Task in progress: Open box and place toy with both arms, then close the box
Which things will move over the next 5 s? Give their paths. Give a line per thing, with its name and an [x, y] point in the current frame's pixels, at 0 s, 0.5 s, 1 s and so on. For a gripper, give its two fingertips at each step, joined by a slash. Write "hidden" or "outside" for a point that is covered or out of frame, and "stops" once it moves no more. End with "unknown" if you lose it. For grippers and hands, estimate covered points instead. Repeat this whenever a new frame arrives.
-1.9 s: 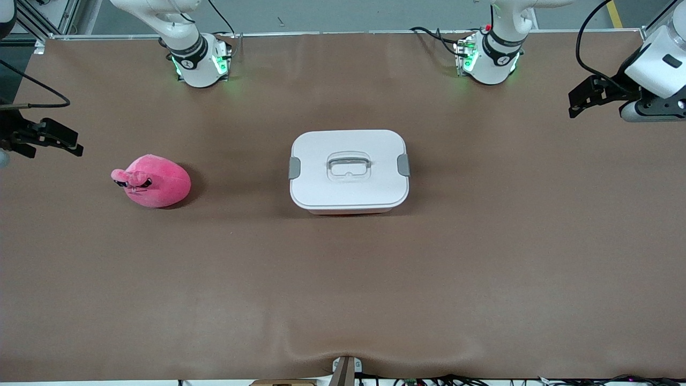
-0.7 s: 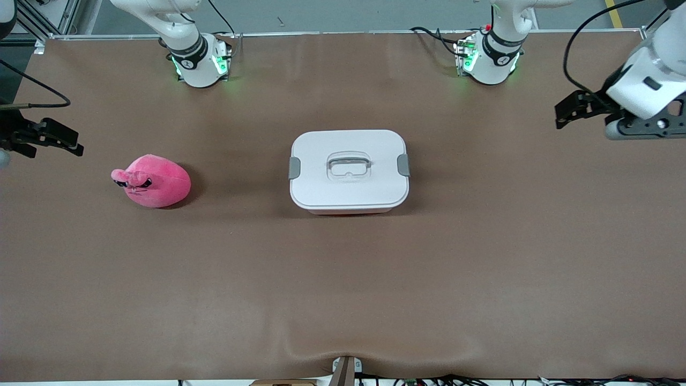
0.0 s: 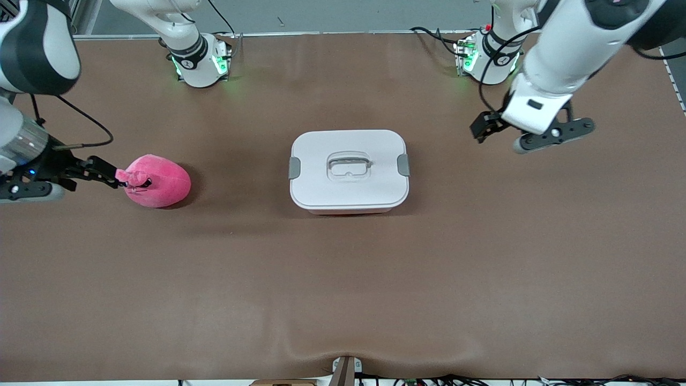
pink plush toy: [154, 181] [154, 181] [154, 181] [154, 181] [154, 181] [147, 183] [139, 185] [141, 181] [144, 176] [151, 180] [158, 182]
robot's left gripper: [481, 140]/[520, 129] [424, 146]/[454, 127] [380, 148]/[399, 121] [361, 157]/[368, 128] [355, 166]/[356, 138] [350, 170]/[348, 146] [350, 173]/[349, 152] [349, 171]/[348, 157] [347, 165]/[347, 160] stops
robot's right gripper: [75, 188]/[114, 185] [109, 191]/[143, 186] [117, 186]/[149, 181] [123, 185]/[154, 180] [134, 181]/[148, 179] [136, 181]/[140, 180] [116, 180]/[120, 179] [111, 174]/[115, 172] [116, 168]/[120, 166] [120, 168]/[123, 166] [133, 170]/[137, 167]

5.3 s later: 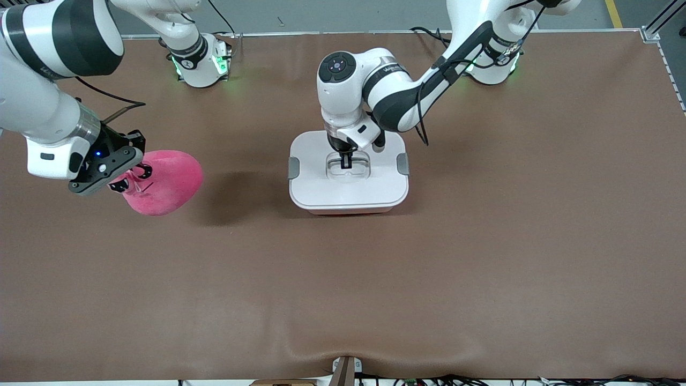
pink plush toy: [162, 182] [164, 182] [170, 182] [198, 183] [232, 188] [267, 181] [302, 173] [303, 173] [308, 169] [312, 166] [315, 165]
white box lid with grey latches: [348, 169] [347, 169] [346, 164] [357, 161] [384, 165] [415, 170] [448, 175] [452, 177] [450, 173] [447, 168] [442, 165]
robot's left gripper: [346, 165]/[346, 163] [346, 164]/[346, 162] [343, 158]/[343, 156] [355, 158]/[355, 156] [381, 161]/[382, 158] [415, 171]/[417, 168] [450, 175]/[452, 173] [454, 180]/[456, 178] [450, 173]/[452, 172] [451, 171]/[453, 169] [446, 168]/[448, 166]
robot's right gripper: [138, 170]/[141, 167] [141, 169]/[144, 167] [144, 169]/[148, 166] [177, 169]/[181, 166] [217, 167]/[219, 164] [263, 160]/[263, 156] [294, 153]/[293, 150] [301, 147]/[300, 144] [307, 141]/[306, 138] stops

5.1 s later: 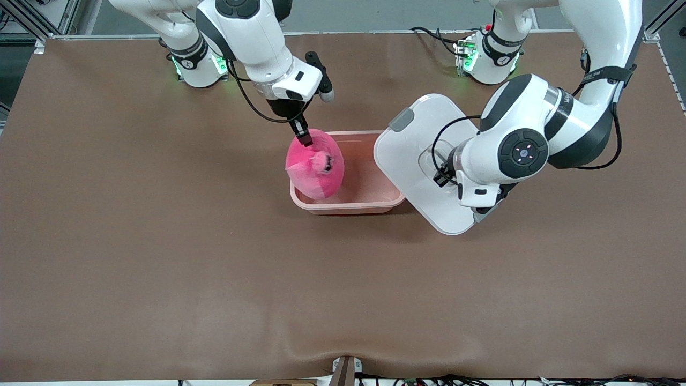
pink plush toy: [315, 165] [362, 175] [359, 176] [359, 176] hidden hidden hidden hidden hidden hidden hidden
white box lid with grey latches: [442, 164] [442, 151] [414, 141] [378, 145] [367, 153] [356, 160] [354, 168] stops
robot's left gripper: [445, 167]/[447, 165] [445, 154]/[447, 152] [414, 144]/[416, 142] [377, 147]/[378, 144] [363, 150]/[363, 147] [356, 156]/[355, 154] [352, 165]/[352, 163] stops
robot's right gripper: [309, 144]/[304, 134] [294, 157]/[286, 129] [223, 171]/[227, 139] [168, 184]/[189, 152] [117, 178]/[151, 155] [89, 162]/[130, 153] [59, 149]/[100, 145] [51, 149]/[92, 147] stops

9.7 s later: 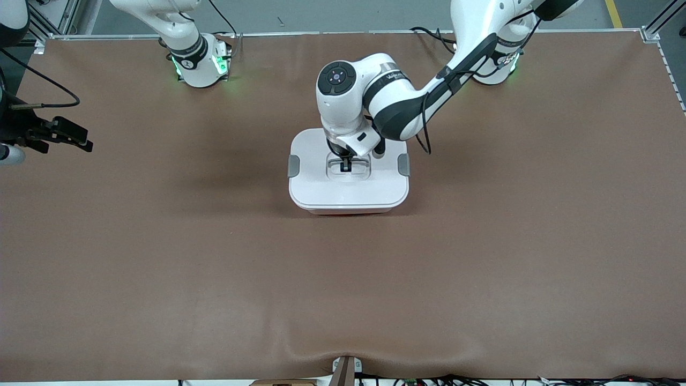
robot's left gripper: [347, 165]/[347, 162] [347, 165]/[347, 163] [347, 165]/[347, 163] [347, 166]/[347, 163] [348, 170]/[348, 162] [356, 182]/[360, 152] [404, 192]/[415, 159] [489, 187]/[520, 160] [554, 162]/[593, 145] [577, 129]/[624, 122] [577, 109]/[623, 105]

